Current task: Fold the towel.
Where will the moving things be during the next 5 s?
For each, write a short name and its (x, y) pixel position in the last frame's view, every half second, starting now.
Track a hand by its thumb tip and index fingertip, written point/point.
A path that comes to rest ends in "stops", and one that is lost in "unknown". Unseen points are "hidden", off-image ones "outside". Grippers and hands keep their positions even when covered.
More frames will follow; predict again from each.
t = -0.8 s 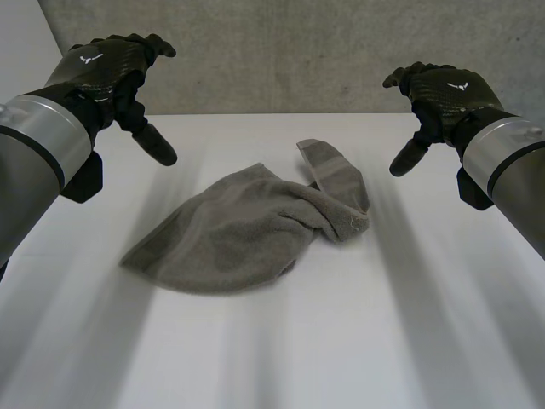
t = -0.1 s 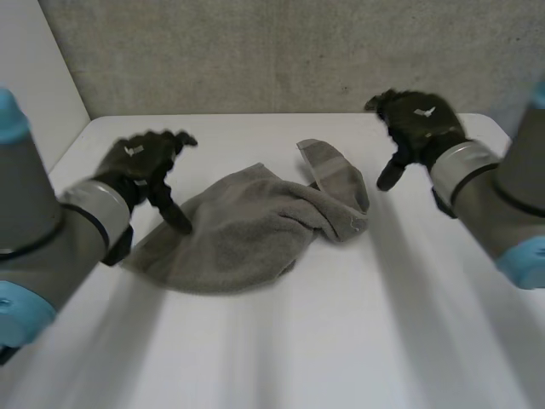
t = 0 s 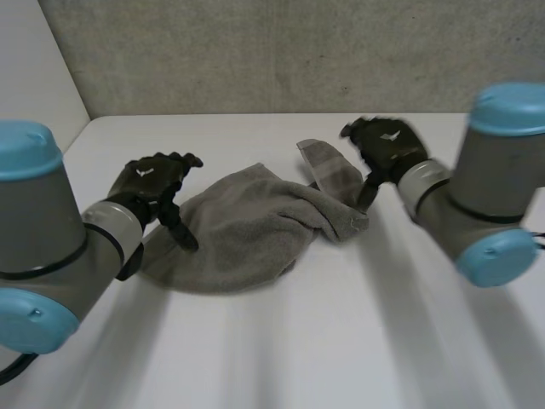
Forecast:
gray towel: (251, 225) (251, 258) (252, 285) (256, 290) (255, 233) (253, 183) (259, 216) (265, 249) (266, 256) stops
left robot hand: (194, 247)/(201, 164) (196, 243)/(200, 156) (235, 273)/(266, 188) (242, 309)/(294, 253) (220, 206)/(252, 159) (196, 113)/(206, 65) (185, 202)/(196, 133) (173, 291)/(187, 202) (190, 260)/(213, 179) (181, 273)/(221, 214) (185, 272)/(225, 212)
right robot hand: (361, 207)/(342, 135) (312, 303)/(261, 263) (348, 302)/(288, 238) (378, 309)/(313, 252) (374, 199)/(333, 156) (366, 103)/(346, 67) (375, 188)/(336, 138) (384, 273)/(326, 208) (375, 276)/(313, 222) (371, 277)/(318, 248) (399, 278)/(349, 248)

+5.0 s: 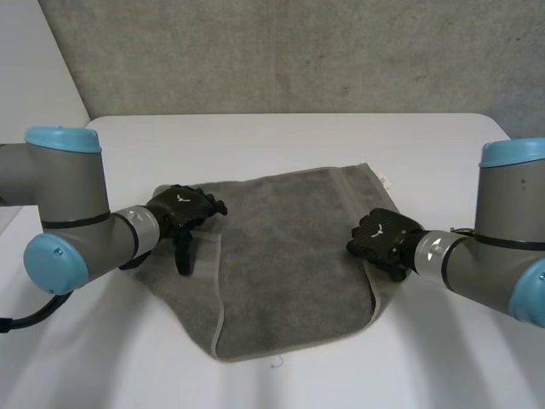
gray towel: (267, 256) (267, 256) (267, 256) (267, 256) (267, 256) (261, 245) (253, 225) (246, 184) (239, 143) (237, 121) (255, 175)
left robot hand: (185, 272)/(225, 212) (177, 277)/(209, 229) (168, 275)/(192, 240) (146, 286)/(168, 266) (138, 292)/(158, 268) (123, 243)/(139, 218) (106, 186)/(118, 161) (91, 147)/(100, 122) (76, 107)/(82, 82) (64, 89)/(68, 66) (64, 157)/(66, 138)
right robot hand: (399, 278)/(349, 248) (411, 278)/(370, 248) (418, 278)/(383, 248) (404, 279)/(363, 236) (400, 268)/(363, 241) (399, 215)/(373, 195) (398, 158)/(382, 140) (397, 123)/(382, 105) (396, 87)/(381, 69) (403, 71)/(388, 53) (441, 130)/(427, 112)

